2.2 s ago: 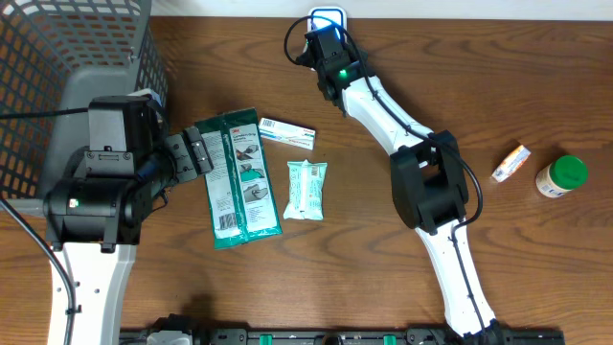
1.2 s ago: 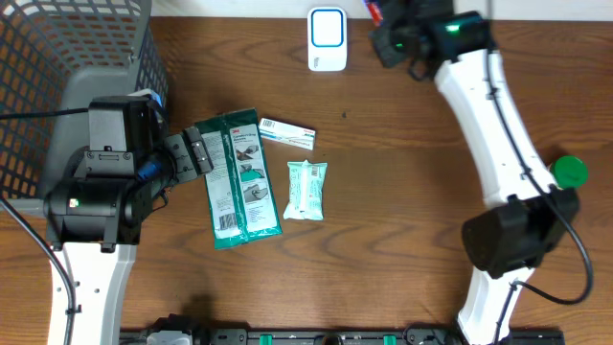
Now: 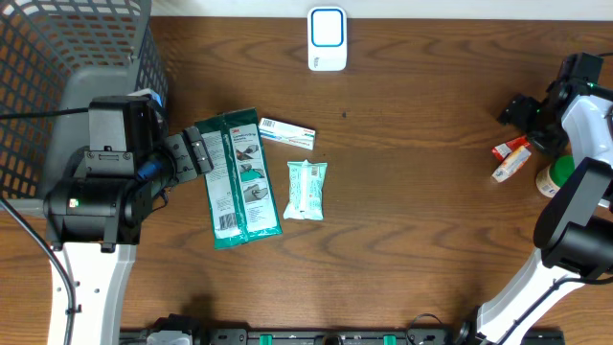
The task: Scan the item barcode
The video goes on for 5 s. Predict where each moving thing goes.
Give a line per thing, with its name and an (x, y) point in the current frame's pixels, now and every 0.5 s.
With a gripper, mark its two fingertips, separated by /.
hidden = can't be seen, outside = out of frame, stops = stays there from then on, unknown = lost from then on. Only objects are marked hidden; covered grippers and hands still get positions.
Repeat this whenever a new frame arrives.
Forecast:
mint green wipes pack: (306, 190) (306, 190) (306, 190) (306, 190) (308, 189) (311, 186) (310, 181) (306, 180) hidden (303, 172) (318, 171)
robot's right gripper: (503, 120)/(538, 146) (472, 95)/(505, 116) (342, 144)/(368, 146) (290, 190)/(309, 186) (274, 193)/(289, 187) (324, 201)/(337, 195) (311, 200)/(322, 187) (274, 208)/(289, 195) (305, 206)/(317, 187) (306, 199)/(306, 199) (341, 187)/(341, 187)

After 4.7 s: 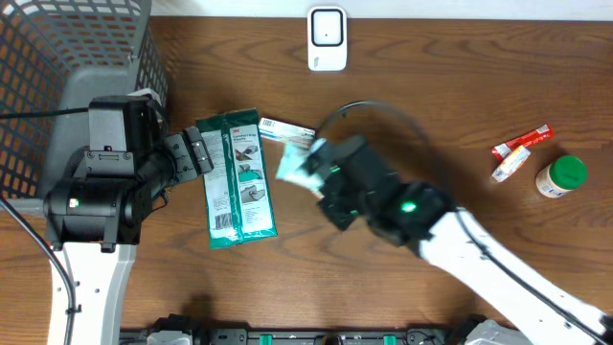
mint green wipes pack: (302, 168) (329, 172) (355, 177) (365, 179) (355, 178) (346, 157) (321, 94) (305, 99) (304, 156) stops
white Panadol box: (287, 133) (287, 133) (287, 133) (287, 133) (287, 133) (287, 133) (287, 133) (287, 117) (286, 95) stops
robot's right gripper: (324, 189)/(324, 189) (345, 189)/(345, 189) (358, 190)/(358, 190) (340, 187)/(359, 190) (348, 196)/(359, 197) (359, 178)/(359, 178) (363, 92)/(363, 92) (330, 27)/(330, 27) (307, 132)/(329, 128) (267, 171)/(308, 155) (285, 163)/(301, 159)

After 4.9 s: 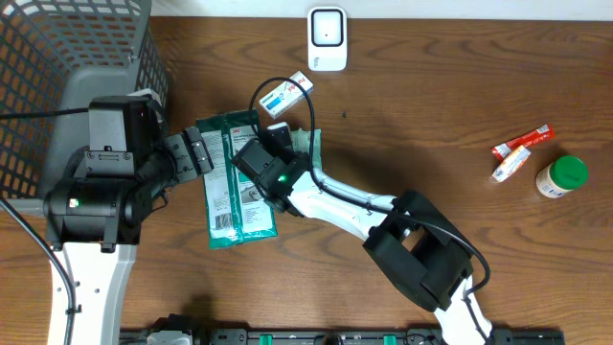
mint green wipes pack: (304, 156) (305, 158) (309, 142) (327, 56) (335, 39) (330, 33) (325, 28) (328, 30) (348, 15) (374, 18) (400, 78)
robot's right gripper: (285, 164)/(297, 161) (299, 168)/(312, 165) (303, 167)/(303, 167) (331, 45)/(331, 45) (331, 32)/(331, 32) (330, 24)/(330, 24) (328, 33)/(328, 33) (329, 37)/(329, 37) (347, 14)/(347, 14) outside (399, 81)/(399, 81)

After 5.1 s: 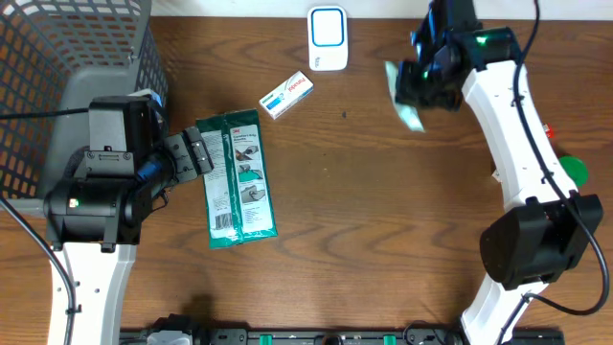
mint green wipes pack: (404, 97) (440, 192) (474, 201) (493, 215) (494, 215) (492, 212) (492, 212) (494, 212) hidden (514, 190) (515, 190)
robot's right gripper: (406, 106)/(406, 106) (437, 194)/(437, 194) (477, 215)/(478, 214) (488, 200)/(503, 200) (471, 205)/(496, 207) (379, 170)/(402, 176) (370, 221)/(374, 221) (457, 245)/(457, 246) (506, 226)/(508, 226) (464, 200)/(472, 202) (353, 129)/(376, 130)

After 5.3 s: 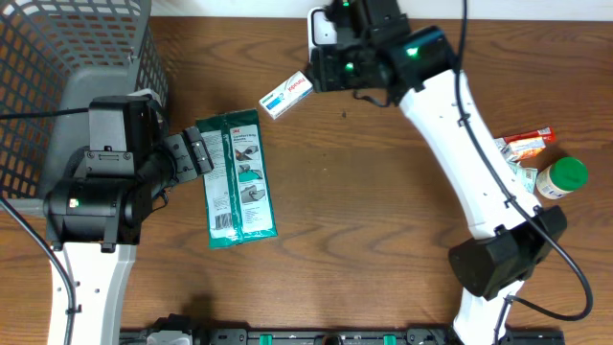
white Panadol box: (286, 95) (286, 95) (290, 96) (307, 117) (318, 130) (319, 130) (319, 130) (319, 130) (322, 141) (326, 160) (324, 165)
robot's right gripper: (304, 71)/(330, 68) (258, 79)/(271, 74) (250, 88)/(271, 78) (273, 135)/(292, 127) (279, 157)/(304, 146) (306, 109)/(344, 106) (308, 133)/(332, 130) (304, 131)/(332, 129) (313, 148)/(334, 145) (318, 178)/(339, 172) (321, 164)/(350, 154)

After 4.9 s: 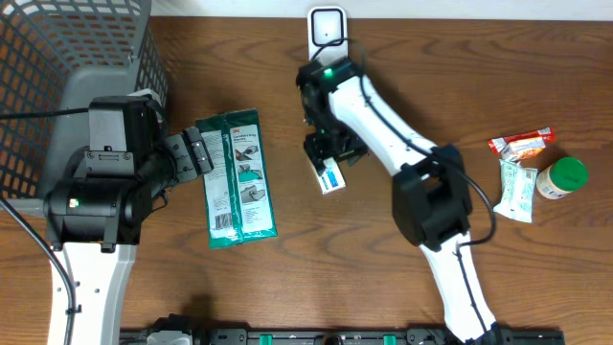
robot's right gripper: (321, 174)/(348, 165) (317, 129)/(349, 119) (330, 125)/(348, 121) (310, 147)/(323, 142) (295, 155)/(322, 140) (302, 163)/(338, 149) (317, 158)/(337, 153) (314, 163)/(331, 158) (312, 165)/(330, 159) (316, 160)/(336, 154) (332, 160)/(349, 155)

